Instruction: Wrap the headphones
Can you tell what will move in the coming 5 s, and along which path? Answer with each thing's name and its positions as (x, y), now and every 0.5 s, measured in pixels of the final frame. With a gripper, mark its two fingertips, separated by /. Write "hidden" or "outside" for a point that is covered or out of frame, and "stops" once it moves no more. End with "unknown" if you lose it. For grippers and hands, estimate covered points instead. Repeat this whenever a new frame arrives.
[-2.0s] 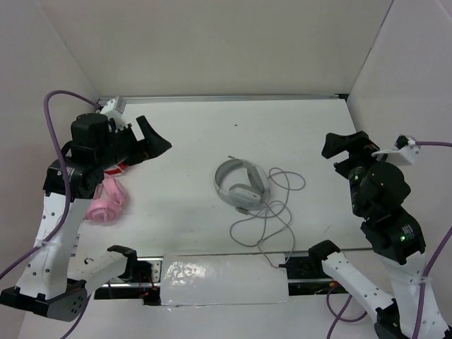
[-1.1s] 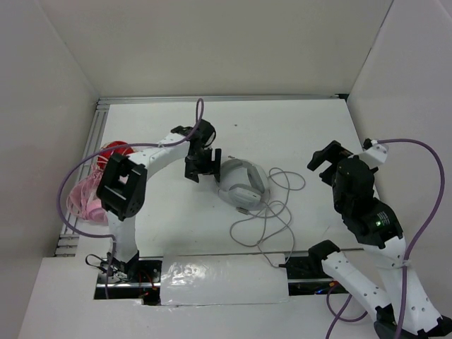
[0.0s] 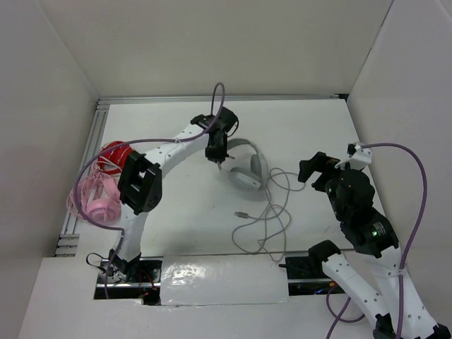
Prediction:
grey-white wired headphones: (244, 165) (212, 87) (211, 70) (212, 72) (219, 130) (228, 175) (242, 184) (232, 165) (221, 150) (220, 141) (219, 126)
robot's left gripper: (217, 161)/(219, 162) (178, 94)/(181, 93) (175, 73)/(178, 72) (174, 71)/(177, 70) (189, 109)/(191, 109) (213, 158)/(215, 159) (224, 173)/(226, 174) (202, 162)/(205, 162) (186, 157)/(188, 156) (191, 155)/(193, 154) (191, 143)/(193, 141)
robot's right gripper: (301, 161)/(327, 168) (277, 167)/(301, 163) (255, 181)/(275, 171) (238, 187)/(255, 176) (244, 157)/(244, 157) (285, 137)/(285, 137) (290, 116)/(290, 116) (260, 139)/(260, 139) (231, 165)/(231, 165) (196, 166)/(196, 166) (201, 191)/(203, 187)

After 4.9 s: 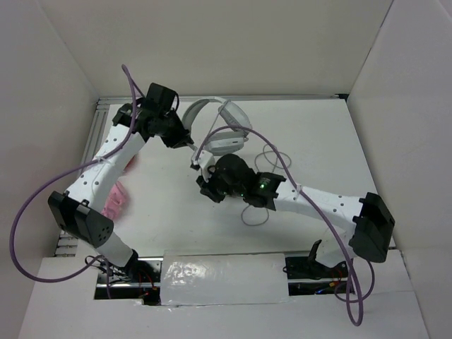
grey-white wired headphones: (219, 126) (220, 117) (209, 100) (200, 107) (197, 114) (209, 136) (224, 157) (225, 156) (218, 145) (212, 134) (217, 128)
robot's left gripper: (190, 144)/(193, 142) (191, 131)/(193, 129) (190, 111)/(191, 110) (183, 113)/(184, 112) (183, 114)/(184, 113) (185, 137)/(187, 136) (201, 159)/(203, 160) (188, 158)/(191, 157) (186, 149)/(189, 148) (185, 150)/(187, 148) (188, 145)/(191, 143)
robot's right gripper: (201, 191)/(203, 187) (205, 184)/(210, 179) (221, 179)/(227, 175) (217, 175)/(222, 172) (215, 167)/(215, 167) (268, 137)/(268, 137) (292, 97)/(292, 97) (267, 110)/(267, 110) (218, 140)/(218, 140) (194, 156)/(194, 156) (193, 160)/(194, 160)

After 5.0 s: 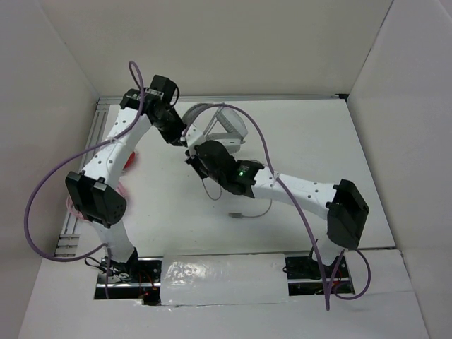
grey-white wired headphones: (217, 129) (217, 110) (215, 103) (215, 97) (214, 97) (209, 101) (204, 118) (214, 139) (227, 157) (222, 146) (220, 139)
robot's left gripper: (189, 145)/(191, 143) (190, 129)/(192, 127) (188, 125)/(190, 123) (190, 117)/(191, 115) (189, 116)/(191, 114) (190, 111)/(191, 109) (183, 119)/(185, 118) (186, 146)/(188, 145) (194, 160)/(197, 159) (192, 155)/(194, 154) (188, 154)/(191, 152)
robot's right gripper: (194, 161)/(194, 160) (187, 169)/(190, 165) (194, 169)/(198, 165) (212, 181)/(217, 177) (222, 169)/(242, 156) (214, 161)/(230, 149) (238, 131)/(238, 131) (271, 106)/(271, 106) (271, 103)/(271, 103) (224, 144)/(224, 144) (198, 179)/(199, 177)

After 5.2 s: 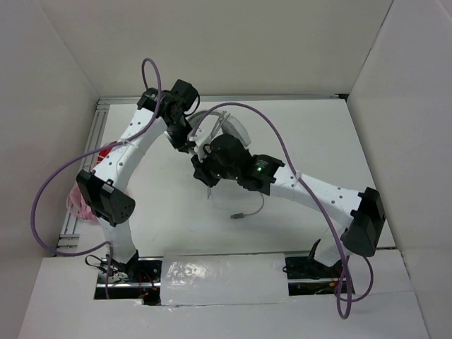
grey-white wired headphones: (220, 136) (221, 115) (219, 103) (218, 109) (224, 133) (229, 149) (227, 147) (226, 137) (220, 120) (217, 106) (218, 100)
robot's left gripper: (189, 151)/(191, 149) (194, 133)/(197, 131) (189, 124)/(191, 122) (189, 124)/(191, 122) (191, 136)/(193, 135) (196, 149)/(199, 149) (196, 150)/(199, 149) (194, 150)/(196, 148) (191, 141)/(194, 139) (188, 127)/(190, 124) (191, 120)/(193, 118)
robot's right gripper: (194, 176)/(195, 175) (193, 188)/(196, 185) (187, 170)/(195, 164) (212, 149)/(212, 149) (252, 111)/(252, 111) (265, 124)/(265, 124) (231, 147)/(231, 147) (201, 161)/(201, 158) (189, 180)/(193, 175) (215, 189)/(234, 172) (210, 187)/(227, 173)

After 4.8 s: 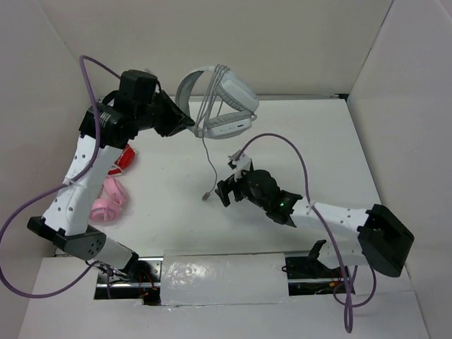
grey-white wired headphones: (219, 102) (217, 99) (225, 124) (236, 131) (237, 152) (241, 148) (240, 151) (239, 157) (238, 161) (243, 162) (249, 161)
robot's left gripper: (191, 123)/(193, 121) (189, 117)/(191, 115) (192, 135)/(195, 134) (210, 136)/(212, 135) (208, 148)/(210, 148) (212, 143)/(214, 143) (212, 152)/(214, 151) (209, 164)/(211, 164) (213, 169)/(215, 168) (217, 167)/(219, 166) (226, 164)/(228, 163)
robot's right gripper: (215, 189)/(234, 175) (205, 180)/(212, 174) (236, 149)/(236, 149) (258, 120)/(258, 120) (271, 137)/(271, 137) (259, 129)/(259, 129) (248, 130)/(248, 130) (237, 140)/(237, 140) (233, 144)/(241, 144) (231, 148)/(245, 150) (233, 147)/(254, 154)

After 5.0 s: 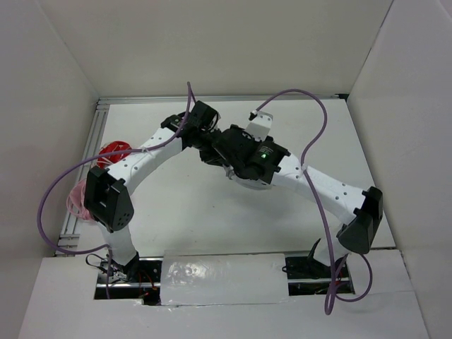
grey-white wired headphones: (249, 161) (252, 157) (252, 153) (252, 151) (254, 155) (262, 176) (258, 183) (254, 187) (252, 184) (253, 178) (262, 167)
robot's left gripper: (226, 164)/(228, 163) (229, 161)/(231, 161) (228, 160)/(231, 159) (226, 155)/(229, 154) (227, 157)/(229, 156) (236, 168)/(238, 168) (236, 169)/(238, 170) (234, 171)/(236, 172) (231, 165)/(234, 167) (238, 143)/(257, 151) (217, 130)/(237, 133)
robot's right gripper: (233, 147)/(254, 154) (234, 144)/(260, 155) (244, 154)/(270, 164) (256, 151)/(286, 157) (273, 143)/(303, 145) (259, 146)/(285, 138) (257, 163)/(276, 148) (261, 161)/(269, 155) (262, 156)/(269, 152) (270, 160)/(274, 158) (290, 152)/(294, 152)

